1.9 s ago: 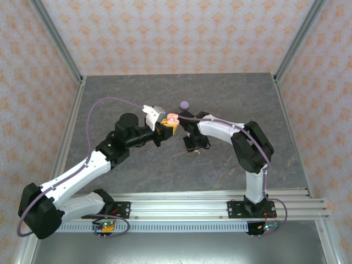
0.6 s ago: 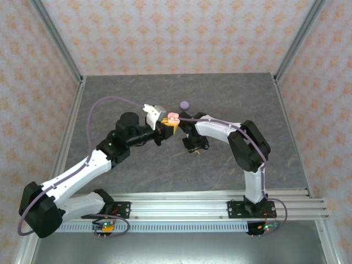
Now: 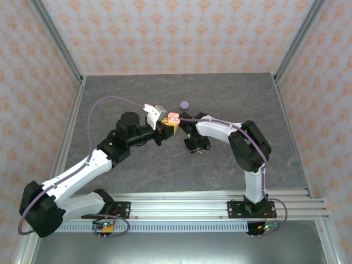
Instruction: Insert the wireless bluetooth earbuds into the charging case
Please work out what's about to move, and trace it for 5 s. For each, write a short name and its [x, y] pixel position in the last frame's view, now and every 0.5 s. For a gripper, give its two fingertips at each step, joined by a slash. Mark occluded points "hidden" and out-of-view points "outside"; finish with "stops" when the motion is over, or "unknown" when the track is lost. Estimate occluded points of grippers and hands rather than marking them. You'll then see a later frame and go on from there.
pink charging case: [173, 118] [174, 119] [175, 121] [176, 125] [176, 126] [179, 127] [180, 125] [181, 123] stops
pink earbud: [199, 151] [203, 150] [204, 147] [202, 141] [195, 132] [191, 121] [187, 118] [184, 118] stops
robot's left gripper: [175, 122]/[177, 125] [175, 122]/[177, 125] [176, 124]/[178, 126] [177, 129]/[179, 131] [177, 130]/[179, 132] [180, 131]/[182, 132] [182, 128]/[184, 129] [183, 127]/[185, 129] [182, 125]/[184, 127] stops
robot's right gripper: [195, 151]/[200, 149] [198, 150]/[201, 150] [204, 145]/[207, 145] [200, 138]/[203, 139] [193, 129]/[195, 130] [189, 117]/[191, 118] [184, 114]/[186, 115] [183, 113]/[185, 114] [181, 114]/[184, 115] stops

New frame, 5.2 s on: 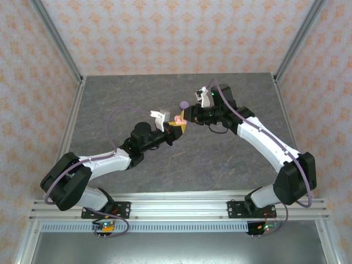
pink charging case: [180, 120] [180, 120] [180, 121] [181, 122] [182, 123] [185, 126] [188, 130] [188, 129] [187, 128] [183, 124] hidden
pink earbud: [182, 119] [182, 120] [183, 121] [184, 122] [185, 123] [188, 126] [191, 130] hidden hidden hidden hidden
robot's left gripper: [182, 124]/[184, 125] [182, 124]/[184, 125] [182, 124]/[184, 125] [182, 124]/[184, 125] [182, 125]/[184, 126] [187, 131]/[189, 133] [189, 133]/[191, 136] [190, 132]/[191, 135] [188, 130]/[190, 132] [182, 126]/[185, 127] [183, 129]/[186, 128]
robot's right gripper: [182, 116]/[184, 117] [181, 117]/[186, 119] [182, 119]/[189, 120] [184, 119]/[192, 120] [197, 116]/[201, 117] [194, 118]/[195, 119] [189, 119]/[190, 119] [187, 120]/[188, 121] [187, 121]/[189, 121] [210, 115]/[214, 117] [213, 120]/[218, 122]

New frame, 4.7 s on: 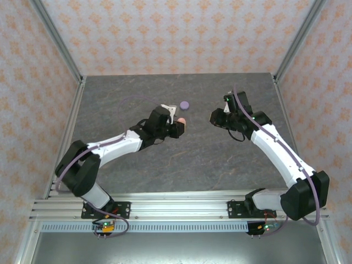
robot's left gripper: [181, 126]/[183, 127] [184, 128]/[186, 128] [184, 130]/[186, 130] [182, 129]/[189, 128] [170, 128]/[183, 126] [144, 117]/[159, 116] [115, 121]/[134, 121] [105, 126]/[124, 126] [107, 123]/[126, 122] [108, 126]/[126, 124] [107, 122]/[126, 121]
robot's right gripper: [213, 118]/[217, 119] [214, 120]/[218, 122] [213, 121]/[218, 123] [213, 123]/[219, 124] [223, 124]/[232, 126] [242, 124]/[253, 127] [249, 125]/[262, 129] [247, 124]/[260, 129] [244, 120]/[257, 125] [242, 124]/[257, 129] [239, 120]/[257, 125]

